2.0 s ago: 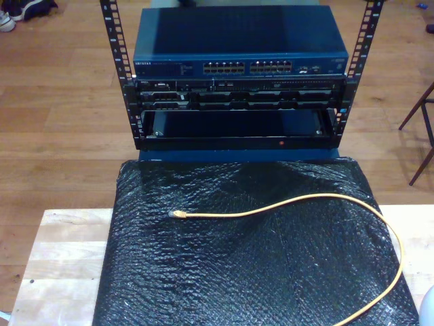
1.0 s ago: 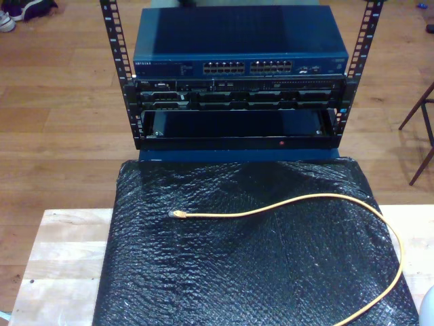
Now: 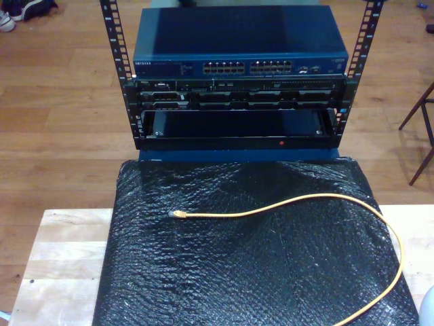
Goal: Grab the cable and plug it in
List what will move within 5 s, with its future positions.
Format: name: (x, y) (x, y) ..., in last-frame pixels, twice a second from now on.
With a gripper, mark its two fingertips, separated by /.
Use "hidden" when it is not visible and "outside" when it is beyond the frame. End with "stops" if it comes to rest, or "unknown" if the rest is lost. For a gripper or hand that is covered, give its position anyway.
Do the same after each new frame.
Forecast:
robot's left gripper: outside outside outside outside outside outside (65, 302)/outside (98, 285)/(77, 325) (106, 272)/(89, 312) (103, 260)/(89, 298) (101, 259)/(88, 296)
robot's right gripper: outside outside outside outside outside outside outside outside (347, 191)/(350, 157) (273, 198)/(274, 165) (232, 205)/(239, 173)

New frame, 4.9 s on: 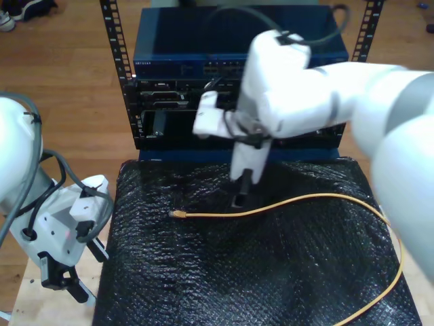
yellow ethernet cable: (336, 196) (336, 196) (336, 196) (336, 196) (336, 196) (336, 196) (337, 196) (340, 194) (342, 193) (354, 195) (364, 199)
robot's left gripper: (102, 260)/(88, 298) (83, 258)/(73, 296) (77, 261)/(68, 298) (77, 261)/(68, 298) (78, 262)/(69, 299) (78, 262)/(69, 299) (78, 262)/(69, 298) (78, 262)/(69, 299) (79, 262)/(71, 298) (105, 236)/(98, 272) (144, 218)/(138, 251)
robot's right gripper: (243, 201)/(248, 169) (211, 215)/(222, 182) (188, 228)/(197, 195) (187, 225)/(193, 200) (190, 222)/(195, 202) (188, 216)/(191, 203) (190, 212)/(192, 203) (189, 208)/(191, 203) (194, 197)/(195, 192) (223, 184)/(223, 179) (242, 189)/(242, 184)

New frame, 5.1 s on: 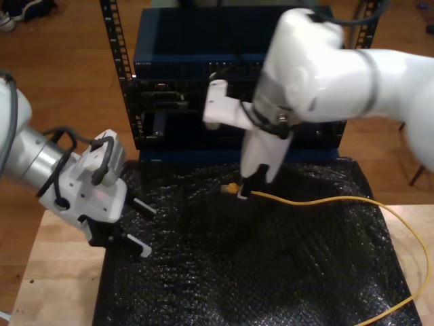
yellow ethernet cable: (366, 200) (368, 207) (363, 206) (357, 202) (357, 202) (357, 202) (357, 202) (357, 202) (357, 202) (355, 202) (345, 199)
robot's left gripper: (149, 218)/(144, 251) (186, 181)/(180, 215) (199, 157)/(193, 191) (207, 150)/(202, 183) (220, 157)/(215, 185) (220, 159)/(217, 182) (222, 164)/(219, 179) (224, 164)/(222, 174) (224, 167)/(223, 171) (224, 164)/(223, 168) (202, 160)/(202, 162)
robot's right gripper: (247, 193)/(247, 188) (250, 202)/(251, 197) (245, 186)/(246, 182) (247, 173)/(247, 169) (246, 173)/(246, 169) (246, 173)/(247, 169) (246, 174)/(247, 170) (246, 175)/(246, 171) (246, 174)/(247, 170) (251, 177)/(251, 146) (259, 154)/(253, 112)

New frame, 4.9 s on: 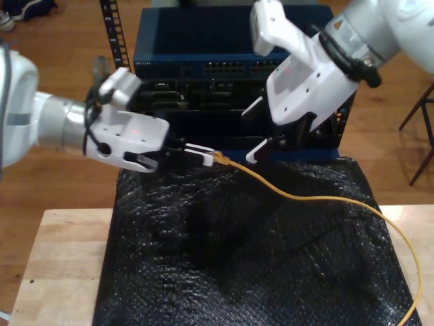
yellow ethernet cable: (346, 200) (341, 198) (338, 196) (336, 197) (327, 206) (321, 210) (320, 209) (320, 207) (319, 205) (323, 203) (331, 201)
robot's left gripper: (208, 159)/(207, 162) (205, 155)/(204, 157) (210, 156)/(208, 157) (207, 149)/(204, 150) (201, 139)/(197, 141) (199, 141)/(195, 142) stops
robot's right gripper: (255, 156)/(252, 117) (270, 155)/(259, 104) (260, 163)/(247, 104) (246, 170)/(231, 109) (234, 162)/(222, 110) (228, 148)/(220, 110) (225, 144)/(219, 114) (219, 144)/(214, 120) (215, 143)/(211, 124) (214, 141)/(211, 125) (212, 138)/(210, 128)

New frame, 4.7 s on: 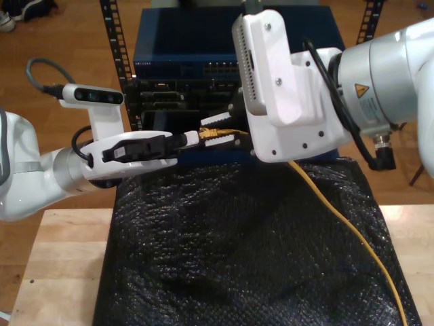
yellow ethernet cable: (326, 202) (335, 199) (343, 197) (354, 194) (371, 192) (389, 191) (399, 192) (397, 195) (393, 200) (393, 204) (391, 204)
robot's left gripper: (198, 144)/(194, 144) (202, 146)/(187, 145) (206, 134)/(170, 134) (175, 112)/(155, 116) (137, 119)/(128, 137) (67, 170)/(51, 200) outside outside outside outside outside
robot's right gripper: (214, 141)/(211, 127) (211, 138)/(209, 129) (208, 136)/(207, 127) (268, 107)/(269, 100) (323, 137)/(324, 132) (339, 163)/(339, 158) (339, 169)/(340, 164) (339, 176)/(340, 171) (339, 185)/(339, 180) (339, 191)/(339, 186) (339, 195)/(339, 190)

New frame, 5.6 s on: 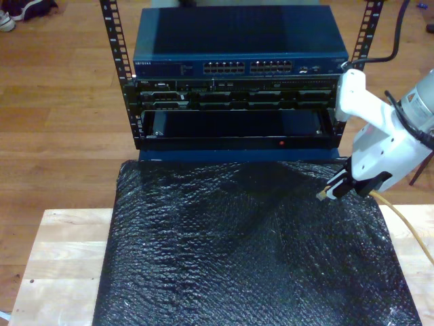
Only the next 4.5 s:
yellow ethernet cable: (390, 205) (391, 205) (394, 201) (395, 186) (395, 171) (389, 165) (380, 183) (381, 193) (370, 194) (366, 189)
robot's right gripper: (339, 195)/(339, 190) (338, 193)/(338, 188) (341, 189)/(341, 184) (336, 164)/(337, 158) (344, 135)/(345, 129) (330, 112)/(330, 106) (307, 87)/(306, 81) (299, 94)/(298, 88) (280, 99)/(279, 93) (275, 92)/(275, 87)

